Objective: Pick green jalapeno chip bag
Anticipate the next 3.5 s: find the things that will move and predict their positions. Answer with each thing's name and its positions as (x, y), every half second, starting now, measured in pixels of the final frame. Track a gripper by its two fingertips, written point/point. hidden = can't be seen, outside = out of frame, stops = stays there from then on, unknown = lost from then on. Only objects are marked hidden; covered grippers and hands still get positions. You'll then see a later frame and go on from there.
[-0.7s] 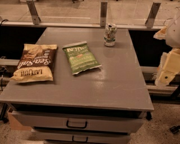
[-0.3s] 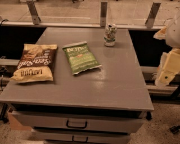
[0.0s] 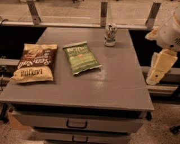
green jalapeno chip bag: (81, 58) (81, 58) (81, 58) (81, 58) (81, 58) (80, 56) (83, 54) (91, 40)
robot gripper with yellow fingers: (150, 83)/(146, 37) (124, 77)/(123, 38) (108, 74)/(108, 41) (96, 74)/(97, 45) (85, 73)/(87, 49) (82, 68)/(83, 55) (84, 64)/(85, 58) (90, 48)/(91, 41)

